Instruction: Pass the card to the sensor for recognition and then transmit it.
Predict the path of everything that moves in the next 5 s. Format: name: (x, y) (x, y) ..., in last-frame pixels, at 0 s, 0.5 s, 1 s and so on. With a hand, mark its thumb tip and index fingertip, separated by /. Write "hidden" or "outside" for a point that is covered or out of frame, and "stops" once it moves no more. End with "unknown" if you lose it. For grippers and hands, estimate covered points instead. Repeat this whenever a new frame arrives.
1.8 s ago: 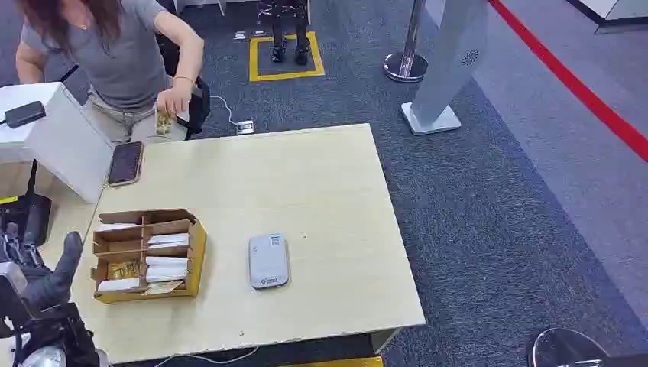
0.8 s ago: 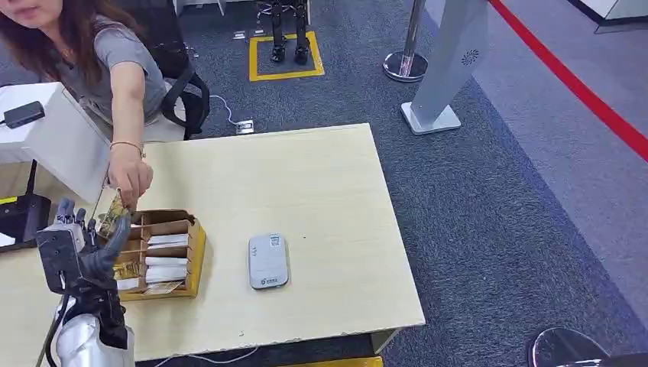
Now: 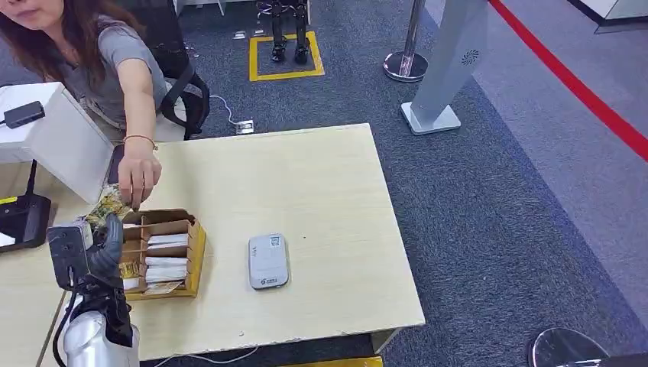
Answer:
yellow-green patterned card: (108, 207) (131, 184) (161, 163) (208, 172) (253, 207) (268, 219) (273, 235) (273, 247) (272, 258) (262, 258) (222, 217)
robot hand: (112, 216)/(97, 216) (131, 192)/(116, 190) (158, 171)/(144, 165) (208, 178)/(201, 167) (258, 209)/(260, 197) (272, 221)/(281, 208) (280, 237)/(290, 224) (280, 249)/(291, 238) (279, 261)/(288, 250) (268, 262)/(276, 252) (223, 224)/(222, 213)
human hand on the right: (122, 193)/(126, 204) (146, 165)/(151, 173) (156, 149)/(163, 155) (149, 151)/(157, 157) (148, 152)/(155, 160) (148, 152)/(154, 160) (148, 152)/(154, 160) (148, 152)/(154, 160) (148, 152)/(154, 160) (149, 149)/(156, 160) (155, 131)/(165, 158)

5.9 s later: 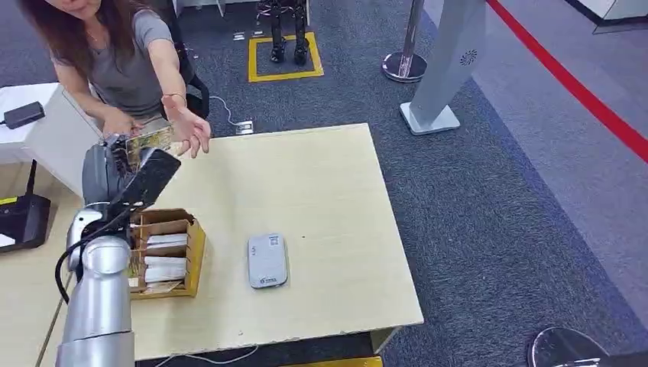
yellow-green patterned card: (150, 144) (147, 144) (145, 144) (150, 148) (155, 153) (158, 155) hidden hidden (156, 159) stops
robot hand: (141, 155)/(125, 143) (142, 169)/(122, 151) (143, 183)/(118, 158) (143, 198)/(99, 166) (143, 212)/(80, 175) (144, 227)/(70, 184) (147, 240)/(73, 195) (148, 247)/(76, 202) (149, 254)/(79, 209) (153, 256)/(83, 211) (156, 255)/(87, 210)
human hand on the right: (166, 100)/(181, 154) (158, 117)/(169, 148) (151, 133)/(157, 142) (141, 140)/(146, 152) (131, 147)/(134, 162) (134, 155)/(137, 170) (152, 163)/(157, 174) (154, 165)/(164, 180) (157, 167)/(170, 186) stops
human hand on the left: (140, 125)/(131, 136) (130, 116)/(125, 127) (119, 107)/(118, 119) outside outside outside outside outside outside outside outside

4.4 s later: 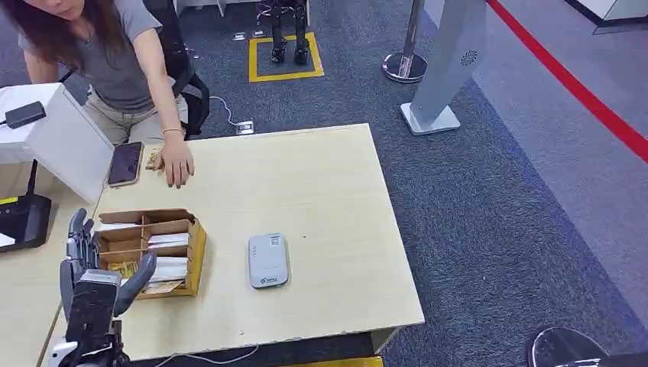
robot hand: (152, 256)/(82, 212) (156, 255)/(86, 210) (158, 255)/(89, 208) (162, 255)/(94, 206) (160, 256)/(91, 206) (157, 257)/(87, 208) (158, 260)/(88, 212) (163, 267)/(94, 218) (165, 278)/(102, 225) (188, 292)/(150, 234) (202, 306)/(183, 244)
human hand on the right: (156, 168)/(170, 186) (156, 168)/(170, 187) (156, 168)/(170, 186) (156, 168)/(170, 186) (156, 168)/(170, 186) (156, 168)/(170, 186) (156, 168)/(170, 186) (156, 168)/(170, 186) (156, 168)/(170, 188) (141, 171)/(166, 188) (132, 174)/(163, 189)

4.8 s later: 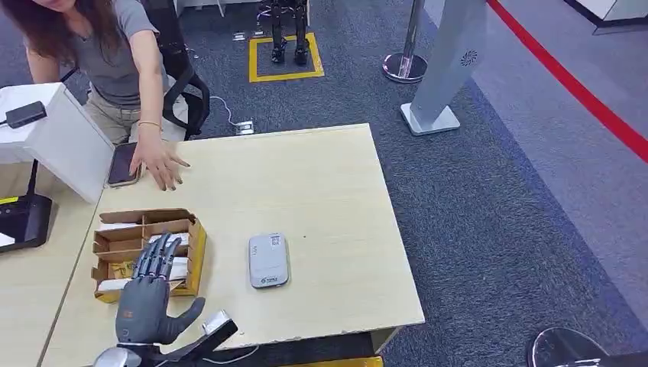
robot hand: (201, 301)/(178, 239) (201, 313)/(188, 250) (188, 316)/(186, 256) (176, 308)/(176, 249) (175, 312)/(178, 253) (175, 317)/(180, 256) (173, 318)/(179, 258) (166, 315)/(171, 257) stops
human hand on the right: (132, 173)/(163, 189) (132, 174)/(163, 188) (132, 168)/(164, 188) (130, 171)/(164, 188) (130, 171)/(164, 188) (130, 171)/(163, 188) (128, 169)/(163, 188) (125, 160)/(158, 183) (125, 147)/(147, 174) (124, 148)/(140, 173) (122, 149)/(134, 173)

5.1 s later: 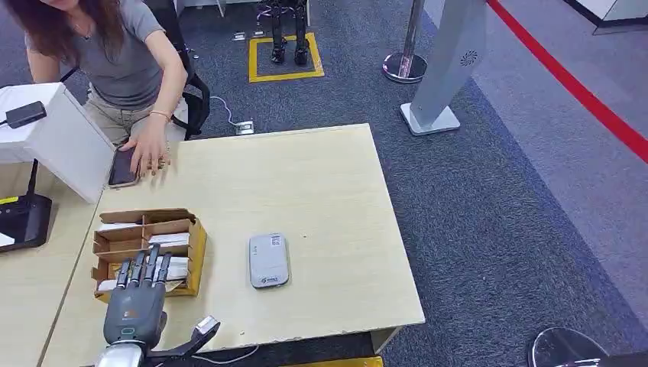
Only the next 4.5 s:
beige card: (163, 288) (163, 288) (165, 288) (166, 286) (165, 263) (163, 226) (156, 203) (148, 182) (101, 181) (104, 179)
robot hand: (164, 313)/(167, 255) (164, 308)/(167, 261) (161, 296)/(164, 273) (159, 291)/(162, 275) (156, 269)/(159, 255) (153, 234)/(155, 222) (147, 212)/(146, 200) (141, 194)/(137, 181) (95, 193)/(89, 178) (95, 192)/(89, 176)
human hand on the right: (122, 149)/(133, 172) (126, 165)/(133, 175) (124, 159)/(129, 166) (132, 154)/(138, 171) (133, 152)/(140, 174) (129, 151)/(136, 174) (147, 156)/(151, 178) (171, 162)/(170, 183) (135, 136)/(140, 186) (108, 174)/(113, 178)

